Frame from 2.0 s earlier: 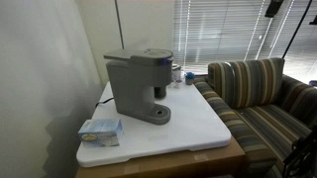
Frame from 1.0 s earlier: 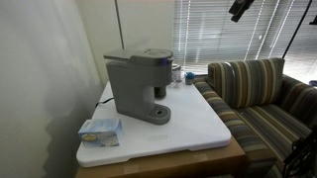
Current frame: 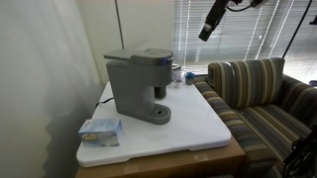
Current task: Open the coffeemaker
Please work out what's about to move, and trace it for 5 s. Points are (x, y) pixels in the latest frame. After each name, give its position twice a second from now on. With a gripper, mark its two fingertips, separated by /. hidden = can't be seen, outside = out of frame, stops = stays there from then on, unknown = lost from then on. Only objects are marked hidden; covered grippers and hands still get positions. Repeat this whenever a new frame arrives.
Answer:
gray coffeemaker: (139, 83) (139, 83) (139, 83) (139, 83) (139, 83) (139, 83) (137, 83) (133, 81) stops
gripper: (204, 41)/(202, 40) (189, 52)/(187, 53) (187, 59)/(185, 61) (188, 64)/(187, 65) (179, 64)/(179, 64) (177, 64)/(177, 64) (173, 66)/(173, 66) (167, 63)/(167, 63) (164, 57)/(164, 57) (163, 50)/(163, 50) (164, 48)/(164, 48)

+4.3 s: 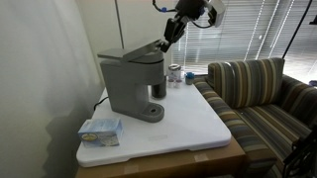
gray coffeemaker: (132, 80) (132, 80) (132, 79) (132, 79) (131, 77) (130, 76) (129, 76) (128, 76) stops
gripper: (163, 52)/(163, 52) (164, 49)/(164, 49) (165, 46)/(165, 46) (161, 41)/(161, 41) (158, 37)/(158, 37) (154, 31)/(154, 30) (148, 26)/(148, 26) (141, 23)/(141, 23) (135, 17)/(135, 17) (131, 16)/(131, 16) (130, 16)/(130, 16)

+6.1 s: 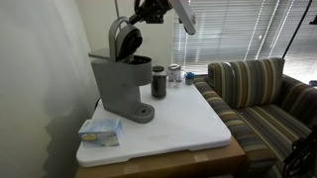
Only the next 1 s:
gripper: (132, 25)/(132, 25) (161, 36)/(161, 36) (201, 67)/(201, 67)

